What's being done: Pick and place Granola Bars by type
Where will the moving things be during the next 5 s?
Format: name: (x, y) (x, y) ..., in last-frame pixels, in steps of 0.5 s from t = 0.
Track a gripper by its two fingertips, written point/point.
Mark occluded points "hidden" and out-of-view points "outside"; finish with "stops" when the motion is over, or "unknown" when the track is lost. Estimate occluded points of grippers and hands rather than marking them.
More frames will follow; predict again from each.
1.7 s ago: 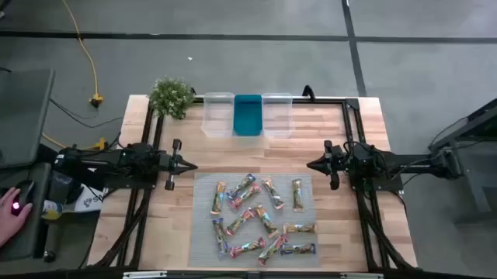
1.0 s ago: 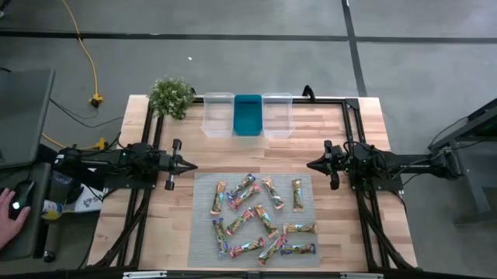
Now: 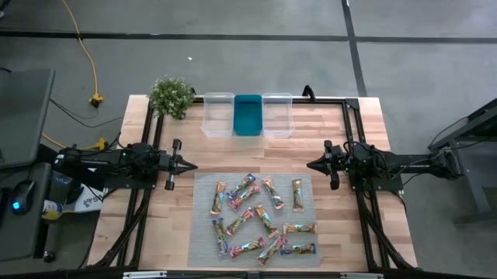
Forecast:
right gripper: (307, 164)/(307, 166) (307, 162)/(307, 164) (307, 160)/(307, 161) (307, 157)/(307, 159) (308, 153)/(308, 155) (308, 149)/(308, 150) (313, 137)/(313, 138) (310, 136)/(311, 137) (301, 143)/(304, 145) (292, 161)/(297, 162) (291, 178)/(301, 179)

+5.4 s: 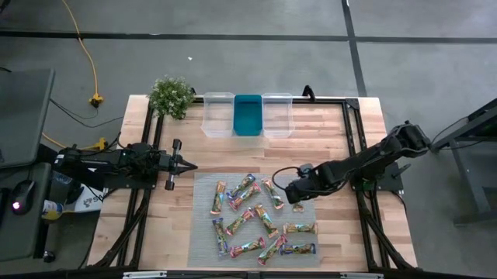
orange granola bar: (297, 195) (297, 195) (297, 195) (297, 195) (297, 195) (296, 195) (291, 193) (287, 167) (286, 126) (283, 112) (281, 114)
right gripper: (292, 191)/(304, 192) (292, 190)/(305, 191) (292, 188)/(304, 189) (293, 189)/(303, 189) (294, 189)/(302, 189) (293, 189)/(300, 189) (287, 188)/(294, 188) (284, 162)/(291, 163) (283, 123)/(290, 123) (280, 108)/(287, 109) (277, 110)/(285, 110)

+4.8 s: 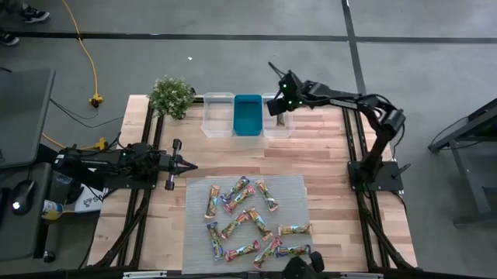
right gripper: (277, 110)/(284, 110) (277, 110)/(286, 110) (277, 111)/(289, 111) (279, 114)/(291, 114) (276, 155)/(288, 155) (263, 184)/(275, 183) (257, 193)/(269, 188) stops

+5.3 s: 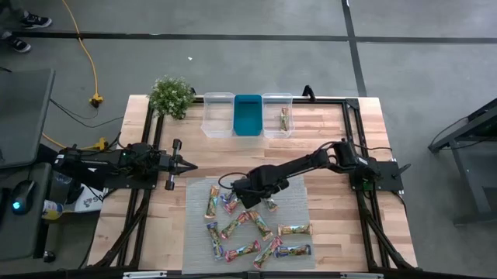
orange granola bar: (266, 195) (266, 195) (265, 197) (262, 192) (262, 161) (277, 118) (284, 106) (278, 112) (275, 115) stops
right gripper: (259, 197)/(271, 191) (260, 197)/(269, 192) (260, 197)/(266, 193) (257, 191)/(263, 188) (257, 158)/(263, 156) (273, 115)/(280, 114) (279, 103)/(286, 102) (274, 108)/(284, 106) (273, 110)/(285, 107) (274, 108)/(286, 105) (277, 111)/(289, 109)

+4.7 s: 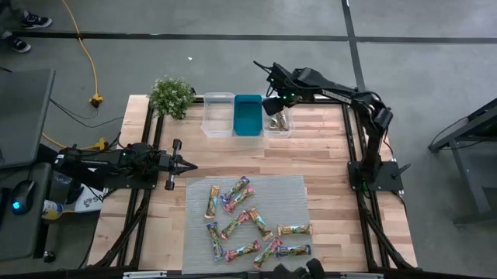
right gripper: (275, 106)/(287, 104) (278, 115)/(290, 112) (275, 146)/(287, 143) (264, 180)/(275, 175) (251, 210)/(262, 205) (251, 216)/(262, 210) (254, 221)/(264, 215) (265, 230)/(274, 222) (290, 238)/(294, 228) (295, 240)/(297, 229) (294, 236)/(297, 226)

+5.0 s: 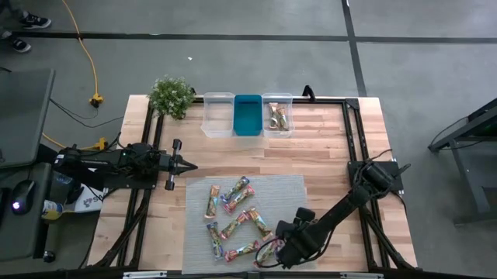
right gripper: (294, 236)/(297, 226) (292, 235)/(296, 224) (291, 233)/(294, 223) (286, 230)/(290, 221) (283, 227)/(287, 220) (283, 226)/(287, 220) (283, 226)/(286, 220) (282, 219)/(285, 213) (277, 193)/(281, 187) (275, 163)/(279, 157) (276, 138)/(279, 132)

